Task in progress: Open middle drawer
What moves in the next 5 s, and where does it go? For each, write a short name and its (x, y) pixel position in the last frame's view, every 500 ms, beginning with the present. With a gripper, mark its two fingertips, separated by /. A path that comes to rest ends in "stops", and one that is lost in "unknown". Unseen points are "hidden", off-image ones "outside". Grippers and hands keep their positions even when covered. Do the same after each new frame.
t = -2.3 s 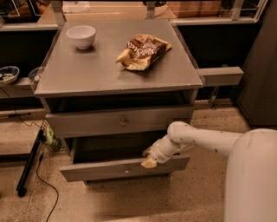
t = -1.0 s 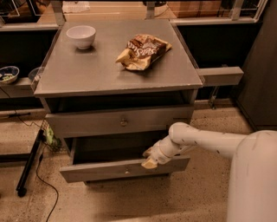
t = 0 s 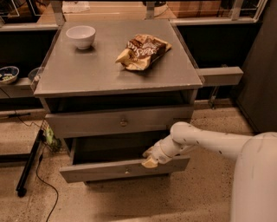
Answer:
robot gripper: (142, 164)/(143, 155) (142, 164)/(143, 156) (143, 162)/(143, 157) (143, 161)/(143, 157) (143, 161)/(143, 157) (142, 169)/(144, 155) (144, 179)/(151, 144) (144, 178)/(151, 143) (146, 181)/(153, 147) (148, 184)/(156, 151) (148, 184)/(156, 151)

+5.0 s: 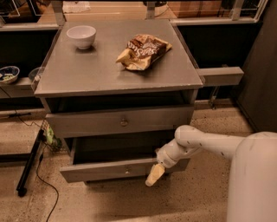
robot gripper: (148, 184)/(156, 151) (148, 184)/(156, 151) (148, 185)/(156, 151) (149, 185)/(156, 151) (149, 186)/(157, 152) (150, 186)/(157, 152) (150, 186)/(157, 152) (149, 183)/(157, 153) (150, 177)/(157, 153) (150, 171)/(156, 154) (151, 168)/(156, 154)

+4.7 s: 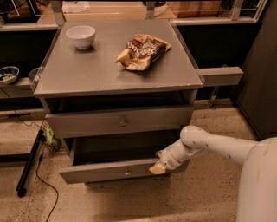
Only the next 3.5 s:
robot gripper: (150, 170)/(156, 154) (151, 167)/(156, 154) (152, 165)/(155, 154) (153, 164)/(155, 154) (153, 164)/(155, 154) (153, 164)/(155, 155) (153, 163)/(153, 157) (154, 163)/(154, 160)

